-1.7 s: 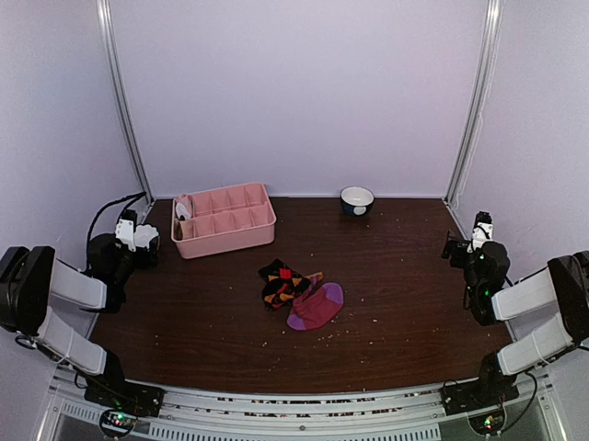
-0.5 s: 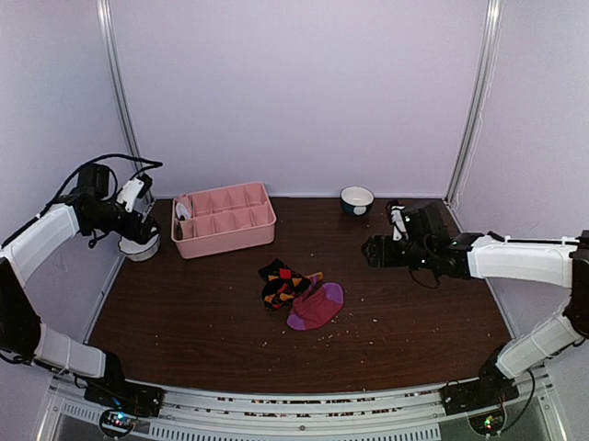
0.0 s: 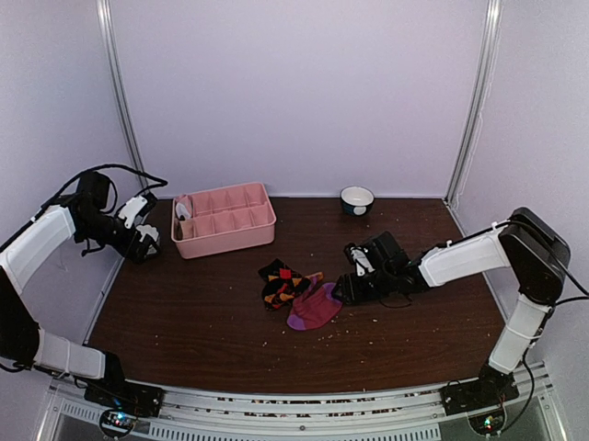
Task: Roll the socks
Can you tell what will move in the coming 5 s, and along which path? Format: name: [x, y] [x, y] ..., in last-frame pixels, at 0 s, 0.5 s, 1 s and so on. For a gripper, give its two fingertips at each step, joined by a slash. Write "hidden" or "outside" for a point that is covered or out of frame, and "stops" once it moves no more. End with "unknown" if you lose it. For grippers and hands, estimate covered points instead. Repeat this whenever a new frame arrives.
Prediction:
magenta sock with purple toe and orange cuff: [314, 304] [312, 303] [300, 275] [306, 299] [328, 312] [343, 304] stops
black argyle sock: [283, 284] [283, 284] [280, 285] [281, 284] [283, 284] [283, 284] [283, 284] [283, 274] stops
robot's left gripper: [141, 237]/[161, 253] [140, 242]/[160, 258] [142, 242]/[162, 258] [145, 241]/[164, 258] [170, 245]/[185, 267] [235, 256]/[242, 283] [271, 268]/[277, 296] [262, 254]/[270, 279] [257, 233]/[269, 261] [233, 244]/[242, 271] [229, 260]/[235, 289]
robot's right gripper: [332, 295]/[349, 293] [324, 290]/[324, 290] [298, 229]/[298, 229] [313, 236]/[313, 236] [364, 259]/[364, 259] [357, 255]/[385, 242] [351, 315]/[376, 301] [325, 338]/[347, 316] [328, 350]/[337, 320] [319, 345]/[316, 327] [303, 338]/[303, 338]

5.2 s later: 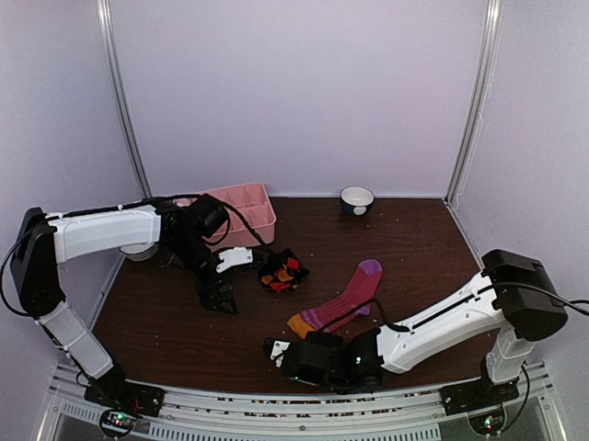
magenta sock with purple toe and orange cuff: [341, 302] [341, 302] [341, 302] [341, 302] [338, 309] [340, 309] [339, 309] [339, 310] [338, 310] [335, 312] [328, 314]
robot's left gripper: [234, 282]/[236, 312] [260, 297]/[255, 331] [245, 281]/[244, 312] [234, 273]/[233, 304] [244, 287]/[238, 319] [272, 306]/[262, 337] [292, 323]/[279, 350] [296, 329]/[285, 348] [294, 334]/[289, 343] [292, 338]/[291, 339] [278, 340]/[277, 341]
robot's right gripper: [304, 346]/[304, 346] [315, 355]/[318, 350] [317, 358]/[326, 326] [315, 337]/[316, 326] [307, 339]/[307, 339] [323, 340]/[323, 340] [319, 343]/[319, 343] [318, 345]/[318, 345] [317, 347]/[317, 347] [320, 340]/[333, 332] [351, 302]/[361, 299]

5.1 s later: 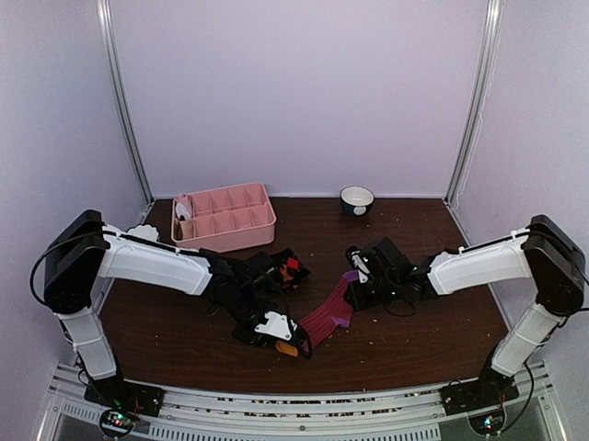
magenta sock with purple toe and orange cuff: [325, 315] [298, 312] [306, 297] [307, 296] [307, 297] [306, 299] [306, 299] [306, 299] [306, 299] [306, 300] [306, 310]
robot's left gripper: [275, 341]/[274, 342] [262, 344]/[262, 345] [276, 331]/[275, 332] [279, 335]/[279, 336] [281, 333]/[281, 334] [280, 334]/[279, 335] [278, 334]/[278, 335] [277, 335]/[277, 336] [277, 334]/[277, 335] [278, 333]/[277, 334] [267, 320]/[258, 345]
robot's right gripper: [345, 297]/[352, 295] [312, 286]/[316, 285] [306, 282]/[324, 275] [351, 307]/[379, 287] [332, 356]/[338, 321] [301, 340]/[300, 317] [317, 347]/[314, 323] [310, 343]/[306, 325] [302, 337]/[300, 328] [297, 337]/[297, 337] [298, 351]/[298, 350]

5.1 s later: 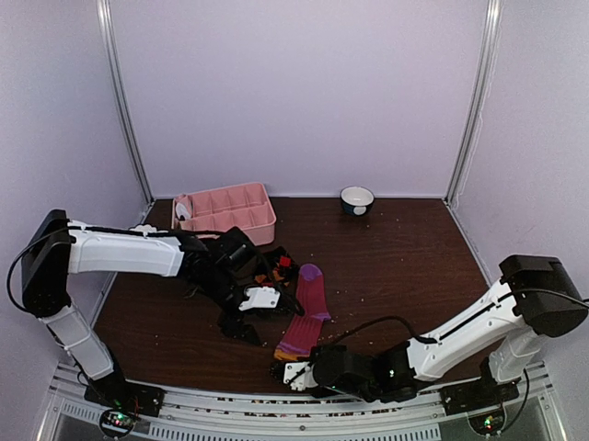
magenta sock with purple toe and orange cuff: [306, 313] [308, 311] [309, 309] [310, 308] [310, 308] [310, 304] [313, 295] [314, 292] [312, 295] stops
robot's left gripper: [269, 318]/[260, 343] [279, 321]/[275, 342] [285, 328]/[280, 348] [291, 334]/[288, 349] [291, 339]/[286, 359] [293, 345]/[293, 347] [300, 336]/[300, 337] [294, 330]/[294, 331] [293, 338]/[294, 339] [294, 345]/[294, 345] [293, 345]/[293, 346]
robot's right gripper: [299, 361]/[299, 360] [307, 361]/[307, 361] [304, 356]/[304, 356] [304, 356]/[304, 356] [304, 355]/[304, 354] [304, 354]/[305, 353] [313, 345]/[321, 339] [338, 351]/[360, 331] [340, 346]/[363, 314] [301, 361]/[303, 344] [300, 358]/[303, 342]

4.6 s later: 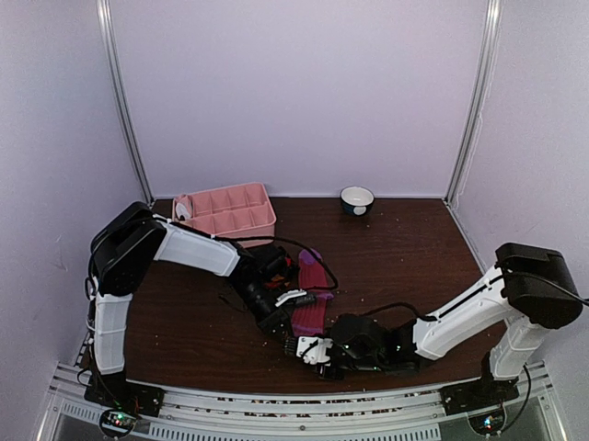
robot's left gripper: [293, 345]/[294, 345] [293, 345]/[293, 346] [292, 346]/[292, 346] [292, 344]/[292, 346] [278, 319]/[276, 330] [292, 333]/[286, 350] [296, 325]/[290, 343] [297, 336]/[292, 349] [297, 331]/[291, 346] [297, 329]/[294, 338] [297, 334]/[297, 335]
robot's right gripper: [299, 360]/[301, 347] [302, 358]/[305, 341] [304, 355]/[307, 343] [305, 348]/[305, 347] [311, 343]/[311, 342] [311, 339]/[311, 339] [309, 337]/[309, 337] [309, 336]/[309, 336] [309, 336]/[309, 336] [310, 336]/[310, 336] [314, 334]/[319, 332]

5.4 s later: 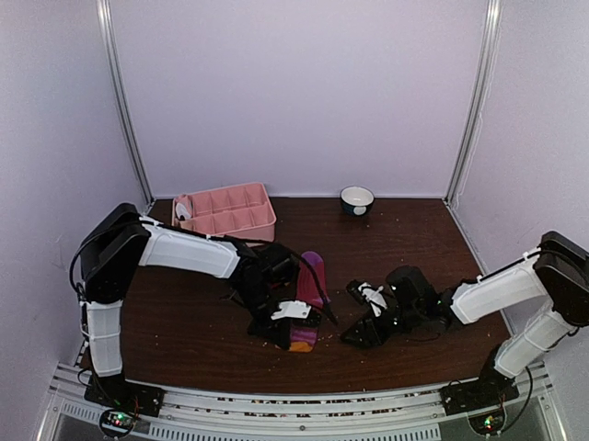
robot's left gripper: [288, 347]/[287, 348] [289, 357]/[289, 358] [292, 358]/[292, 358] [291, 356]/[291, 357] [292, 355]/[291, 356] [292, 355]/[292, 356] [292, 356]/[291, 356] [289, 335]/[284, 345] [282, 337]/[272, 355] [299, 335]/[291, 354] [299, 346]/[298, 348]
robot's right gripper: [341, 339]/[353, 327] [362, 323]/[388, 303] [315, 364]/[319, 340] [297, 376]/[296, 361] [298, 371]/[297, 359] [301, 365]/[301, 356] [300, 361]/[301, 356] [302, 361]/[302, 359] [307, 352]/[307, 351] [311, 350]/[311, 349] [312, 350]/[312, 349]

